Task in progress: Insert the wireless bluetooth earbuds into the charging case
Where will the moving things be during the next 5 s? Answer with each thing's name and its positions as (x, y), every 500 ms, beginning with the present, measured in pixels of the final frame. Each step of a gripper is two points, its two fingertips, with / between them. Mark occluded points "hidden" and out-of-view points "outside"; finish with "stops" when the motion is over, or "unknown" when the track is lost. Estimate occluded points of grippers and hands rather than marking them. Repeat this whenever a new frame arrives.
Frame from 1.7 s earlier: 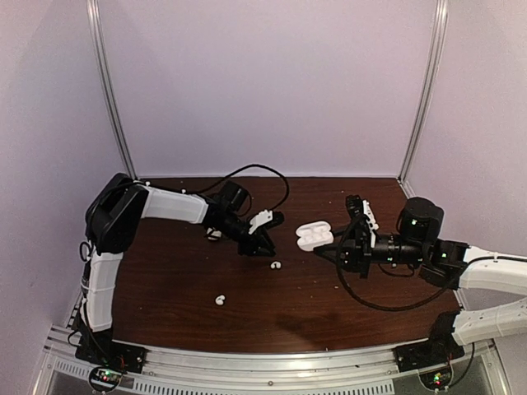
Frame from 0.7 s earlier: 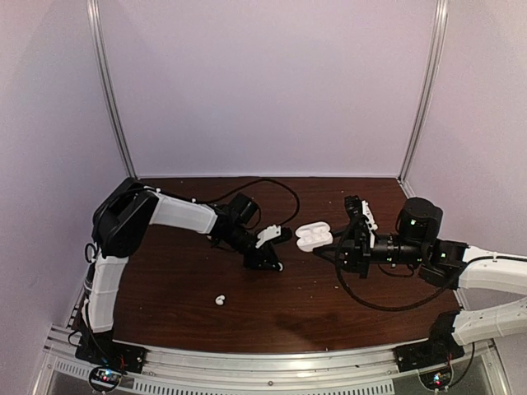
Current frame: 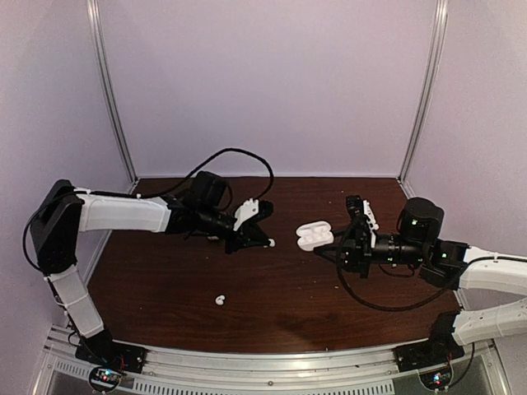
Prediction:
white earbud: (270, 243) (282, 240) (293, 236) (303, 234) stops
robot's left gripper: (269, 242)/(269, 243) (282, 225)/(282, 227) (294, 236)/(294, 238) (300, 234)/(300, 236) (302, 233)/(302, 236) (304, 233)/(304, 236) (304, 231)/(305, 239) (297, 227)/(297, 237) (297, 225)/(297, 233) (300, 230)/(300, 237) (302, 233)/(302, 235)

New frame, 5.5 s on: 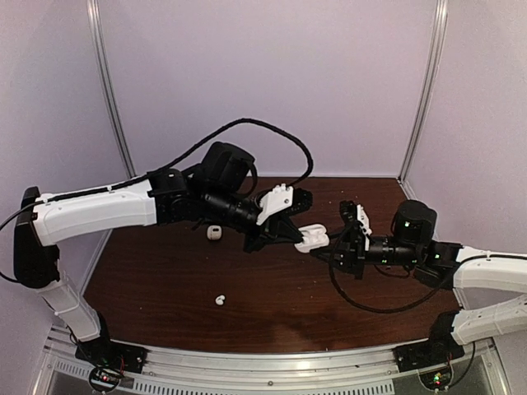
robot's left gripper: (301, 240)/(301, 241) (300, 248)/(300, 250) (299, 243)/(299, 247) (294, 238)/(294, 248) (295, 237)/(295, 240) (297, 238)/(296, 241) (299, 248)/(299, 248) (301, 252)/(300, 253) (299, 248)/(299, 249) (299, 241)/(298, 248) (299, 241)/(298, 250)

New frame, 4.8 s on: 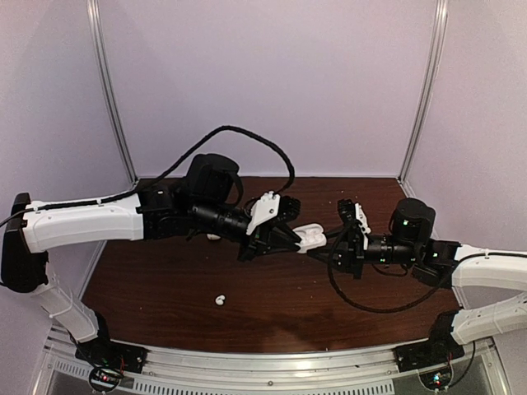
white oval charging case: (309, 238) (309, 236) (311, 234) (311, 234) (312, 234) (312, 235) (312, 235) (309, 240) (302, 249) (294, 254) (289, 256)
white earbud: (302, 242) (302, 240) (304, 238) (305, 237) (305, 237) (305, 238) (305, 238) (302, 243) (296, 254) (289, 258) (284, 261)
white earbud: (220, 300) (220, 300) (220, 300) (220, 300) (220, 300) (221, 300) (223, 301) (229, 277) (240, 230) (263, 240) (281, 250)
robot's left gripper: (299, 240)/(298, 248) (295, 243)/(294, 252) (253, 252)/(255, 258) (210, 284)/(214, 287) (213, 291)/(216, 292) (215, 297)/(218, 298) (221, 297)/(223, 298) (225, 286)/(226, 286) (237, 224)/(237, 224) (266, 232)/(266, 232) (280, 242)/(280, 243)
robot's right gripper: (308, 253)/(309, 245) (308, 251)/(309, 242) (310, 247)/(311, 239) (311, 247)/(313, 240) (311, 247)/(313, 240) (311, 248)/(313, 241) (311, 248)/(313, 241) (312, 248)/(313, 240) (304, 261)/(305, 254) (295, 267)/(295, 261) (291, 268)/(291, 262)

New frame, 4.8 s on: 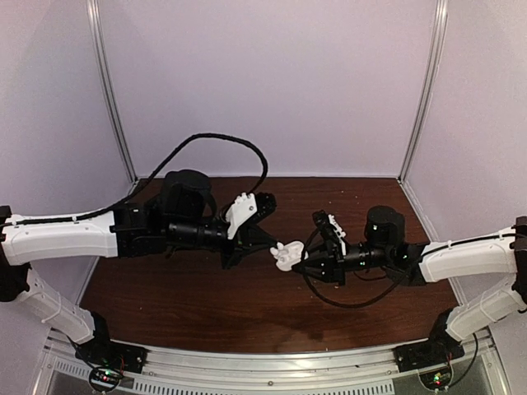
white earbud: (277, 249) (286, 253) (288, 254) (290, 255) (293, 257) (295, 258) (297, 256) (296, 252) stops
robot's left gripper: (275, 242)/(275, 242) (285, 247)/(285, 247) (287, 246)/(287, 246) (291, 249)/(291, 249) (294, 253)/(294, 253) (299, 253)/(299, 253) (298, 249)/(299, 253) (291, 243)/(292, 251) (278, 223)/(280, 232) (265, 221)/(267, 228) (277, 240)/(279, 247)

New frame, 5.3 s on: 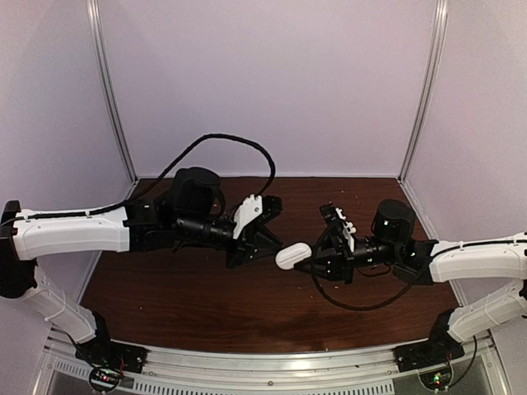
white oval charging case: (293, 256) (292, 256) (288, 261) (293, 247) (292, 243) (291, 247) (291, 249) (291, 249) (271, 240) (250, 231) (238, 229)
robot's left gripper: (281, 245)/(282, 252) (284, 242)/(285, 249) (291, 249)/(292, 257) (268, 235)/(273, 264) (274, 235)/(280, 271) (287, 241)/(290, 272) (290, 240)/(292, 263) (287, 240)/(290, 259) (252, 225)/(258, 239) (233, 231)/(242, 237) (233, 232)/(242, 235)
robot's right gripper: (295, 265)/(294, 258) (294, 265)/(293, 258) (291, 269)/(289, 264) (292, 258)/(291, 254) (292, 253)/(292, 249) (292, 256)/(291, 251) (292, 255)/(291, 251) (293, 253)/(292, 246) (313, 233)/(312, 222) (326, 227)/(324, 216) (329, 229)/(327, 217)

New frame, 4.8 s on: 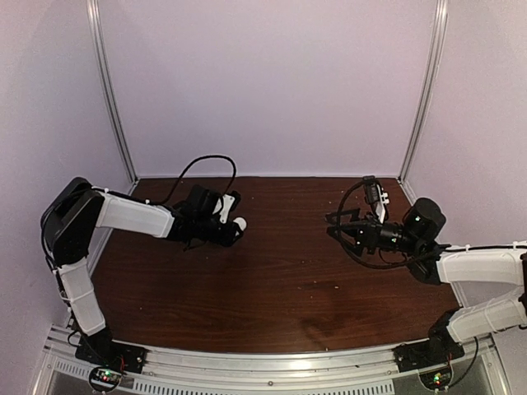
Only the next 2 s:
white oval charging case: (238, 226) (240, 236) stops
robot's left gripper: (232, 230)/(241, 234) (235, 238)/(244, 241) (229, 233)/(252, 241) (207, 184)/(234, 190) (169, 216)/(197, 216)
robot's right gripper: (329, 229)/(327, 217) (328, 230)/(327, 219) (327, 231)/(329, 220) (345, 211)/(354, 205) (359, 223)/(373, 222)

